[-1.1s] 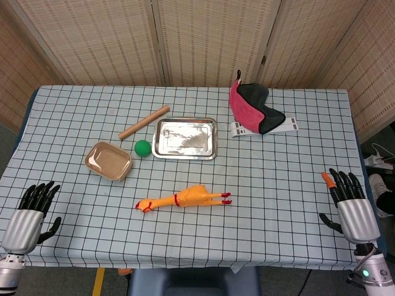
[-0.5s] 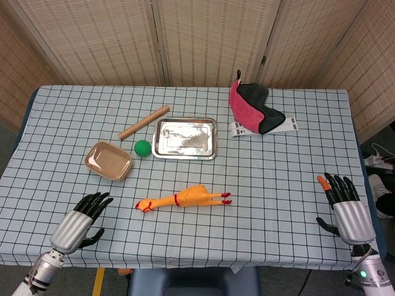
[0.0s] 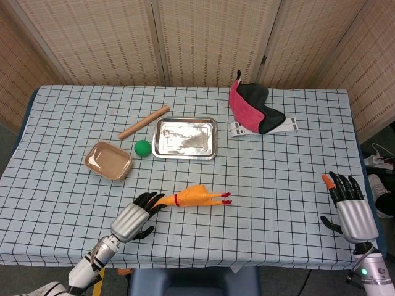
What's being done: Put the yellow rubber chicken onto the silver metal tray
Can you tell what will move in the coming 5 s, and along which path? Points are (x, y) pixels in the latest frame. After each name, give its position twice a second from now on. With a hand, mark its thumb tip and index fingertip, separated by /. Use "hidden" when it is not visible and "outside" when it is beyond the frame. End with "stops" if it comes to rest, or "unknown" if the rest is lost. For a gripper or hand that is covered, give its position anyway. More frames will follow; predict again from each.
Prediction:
yellow rubber chicken: (186, 198) (186, 198) (186, 198) (189, 198) (190, 202) (190, 206) (188, 204) (185, 203) (185, 204) (187, 208) (187, 209)
left robot hand: (152, 228)/(166, 205) (160, 215)/(172, 193) (162, 207)/(173, 187) (166, 207)/(171, 191) (164, 209)/(169, 193) (162, 211)/(167, 196) (160, 210)/(164, 195) (160, 210)/(164, 195) (159, 212)/(164, 197) stops
right robot hand: (322, 217)/(323, 176) (323, 217)/(325, 175) (323, 218)/(325, 176) (322, 219)/(323, 177) (306, 219)/(303, 177) (264, 220)/(254, 176) (224, 224)/(208, 182) (206, 218)/(195, 185) (200, 214)/(192, 189) (205, 221)/(192, 184) (201, 224)/(187, 178)

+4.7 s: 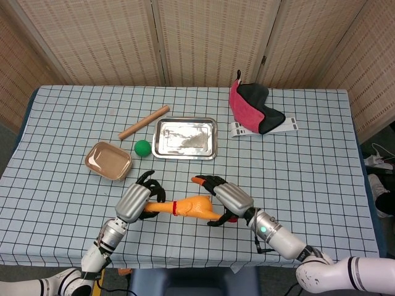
yellow rubber chicken: (187, 208) (188, 209) (189, 208) (192, 209) (187, 203) (193, 178) (186, 142) (185, 138) (188, 139) (181, 143) (179, 142)
green ball: (143, 148) (143, 148) (143, 148) (143, 148) (143, 148) (143, 148) (143, 148) (143, 149) (144, 149) (142, 147) (138, 140)
left robot hand: (157, 213)/(162, 199) (157, 213)/(164, 199) (157, 211)/(162, 197) (154, 208)/(158, 194) (151, 197)/(155, 184) (158, 174)/(162, 161) (153, 142)/(154, 129) (152, 139)/(153, 126) (154, 145)/(159, 113) (152, 149)/(159, 121) (162, 166)/(173, 138)
right robot hand: (208, 224)/(192, 179) (197, 224)/(184, 178) (197, 222)/(188, 190) (202, 221)/(191, 190) (220, 218)/(207, 170) (248, 205)/(239, 155) (258, 200)/(250, 153) (257, 201)/(248, 156) (260, 205)/(251, 159) (264, 209)/(254, 160) (266, 217)/(256, 166)

